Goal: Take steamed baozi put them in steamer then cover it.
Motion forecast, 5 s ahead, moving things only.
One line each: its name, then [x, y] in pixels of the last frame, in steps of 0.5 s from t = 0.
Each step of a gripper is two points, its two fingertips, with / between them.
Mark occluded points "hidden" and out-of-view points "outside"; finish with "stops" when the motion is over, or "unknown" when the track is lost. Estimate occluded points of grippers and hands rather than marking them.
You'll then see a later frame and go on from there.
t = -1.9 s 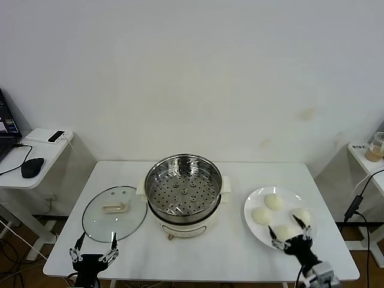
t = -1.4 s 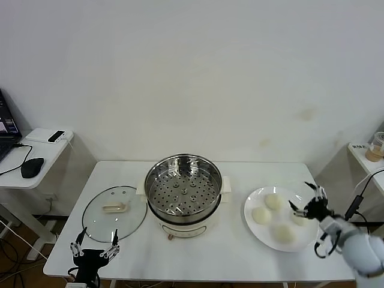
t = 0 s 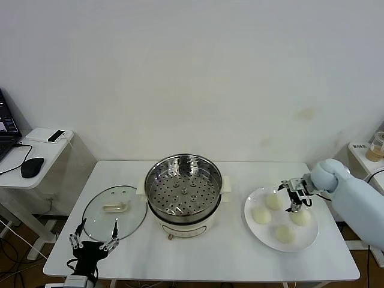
white baozi: [274, 202] [274, 202] [276, 199] [281, 194] [266, 174] [233, 149] [190, 160] [178, 167] [179, 172] stops
robot's left gripper: [88, 219]/[117, 223] [86, 219]/[116, 221] [85, 218]/[115, 221] [87, 217]/[117, 221] [88, 218]/[117, 221] [85, 220]/[114, 224] [80, 222]/[109, 225] [78, 221]/[107, 224] [78, 221]/[107, 224] [78, 218]/[107, 222] [79, 210]/[108, 214]
robot's right gripper: [279, 191]/[285, 211] [275, 195]/[280, 212] [274, 196]/[278, 209] [279, 192]/[283, 205] [275, 166]/[278, 180] [229, 143]/[234, 157] [186, 154]/[195, 166] [174, 162]/[185, 170] [173, 166]/[189, 174] [176, 156]/[194, 169] [227, 150]/[237, 171]

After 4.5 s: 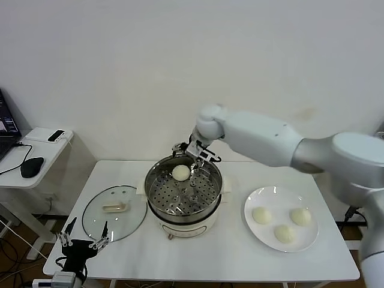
white baozi: [261, 215] [261, 215] [261, 215] [261, 215] [261, 215] [261, 215] [267, 206] [261, 188] [227, 164] [182, 169] [171, 179]
robot's left gripper: [78, 218]/[107, 222] [79, 210]/[108, 214] [77, 209]/[106, 213] [73, 210]/[103, 214] [71, 211]/[100, 214] [70, 211]/[100, 214] [71, 210]/[101, 213] [74, 206]/[103, 210] [71, 206]/[101, 210] [64, 207]/[95, 209] [62, 206]/[93, 208]
robot's right gripper: [176, 156]/[194, 169] [227, 150]/[237, 171] [269, 184]/[276, 207] [273, 207]/[279, 229] [267, 207]/[272, 228] [263, 210]/[266, 225] [267, 208]/[270, 221] [269, 181]/[272, 195] [226, 153]/[228, 168] [181, 165]/[183, 180] [166, 177]/[167, 191]

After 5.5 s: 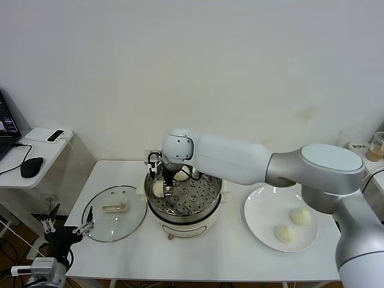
white baozi: [284, 233] [284, 233] [284, 233] [284, 233] [284, 233] [284, 233] [284, 233] [286, 223] [269, 181] [221, 155] [202, 177]
robot's left gripper: [61, 205]/[93, 207] [62, 202]/[94, 205] [68, 202]/[98, 205] [72, 205]/[102, 209] [71, 206]/[101, 209] [70, 206]/[100, 209] [71, 206]/[101, 209] [71, 204]/[101, 208] [69, 203]/[99, 206] [64, 203]/[95, 206] [58, 204]/[90, 207]
robot's right gripper: [165, 176]/[166, 196] [190, 161]/[195, 183] [249, 175]/[257, 197] [284, 206]/[292, 230] [290, 222]/[298, 245] [285, 222]/[291, 244] [284, 226]/[289, 242] [285, 215]/[289, 231] [269, 173]/[272, 188] [220, 148]/[225, 163] [181, 175]/[190, 188]

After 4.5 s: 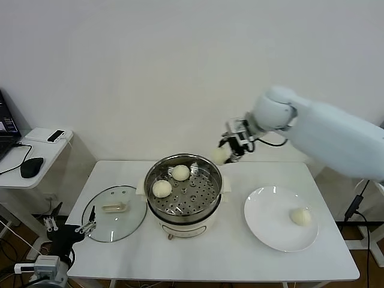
white baozi: [221, 155] [202, 177] [183, 199] [179, 204] stops
white baozi: [301, 217] [301, 217] [301, 217] [301, 217] [301, 217] [301, 217] [301, 217] [301, 217] [301, 217] [300, 216] [298, 209]
robot's left gripper: [64, 203]/[95, 206] [58, 204]/[90, 207] [55, 205]/[87, 207] [55, 205]/[87, 207] [55, 202]/[87, 204] [59, 197]/[91, 200] [67, 197]/[98, 201] [66, 198]/[97, 202] [64, 199]/[94, 203] stops
robot's right gripper: [220, 148]/[225, 163] [181, 175]/[190, 188] [174, 195]/[187, 206] [173, 199]/[190, 210] [176, 179]/[196, 195] [227, 159]/[238, 181] [283, 184]/[289, 206] [309, 197]/[313, 220] [307, 206]/[311, 227] [300, 207]/[303, 227] [299, 208]/[302, 224]

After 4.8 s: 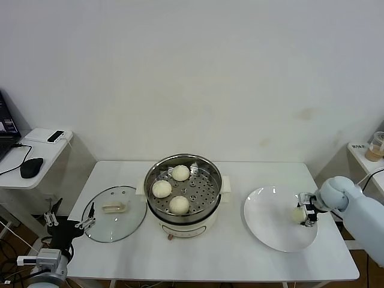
white baozi: [299, 215] [295, 200] [272, 178] [225, 162] [200, 172] [199, 181] [199, 185] stops
robot's left gripper: [64, 199]/[94, 203] [65, 199]/[95, 203] [67, 197]/[97, 202] [65, 198]/[95, 203] [60, 198]/[91, 202] [60, 197]/[91, 201] [60, 197]/[91, 201] [61, 195]/[92, 199] [62, 199]/[93, 202] [64, 204]/[94, 207] [75, 207]/[94, 220]
robot's right gripper: [299, 208]/[301, 225] [301, 204]/[304, 219] [277, 170]/[279, 186] [222, 152]/[223, 169] [203, 165]/[203, 181] [200, 174]/[200, 190] [200, 174]/[200, 194] [206, 161]/[205, 183] [219, 140]/[208, 161] [269, 146]/[246, 158] [318, 189]/[291, 192]

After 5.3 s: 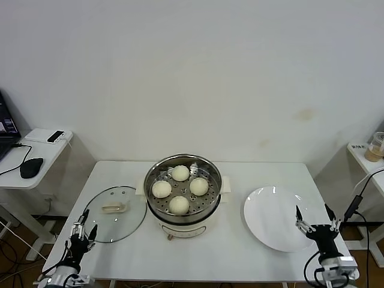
glass lid with cream handle: [115, 214] [115, 214] [115, 214] [115, 214] [114, 214] [111, 214] [101, 211] [77, 206] [80, 189] [118, 180] [150, 179]
robot's left gripper: [88, 210]/[97, 225] [101, 205]/[105, 219] [106, 196]/[109, 210] [110, 192]/[113, 206] [111, 190]/[113, 202] [111, 195]/[112, 199] [102, 192]/[103, 193] [76, 187]/[77, 189] [72, 167]/[73, 169] [113, 156]/[114, 158] [147, 157]/[148, 159]
robot's right gripper: [326, 204]/[299, 204] [328, 219]/[300, 218] [329, 228]/[301, 227] [328, 232]/[300, 231] [327, 233]/[299, 232] [324, 232]/[296, 232] [317, 229]/[290, 230] [311, 226]/[285, 228] [304, 228]/[278, 230] [298, 229]/[272, 232] [294, 228]/[269, 232]

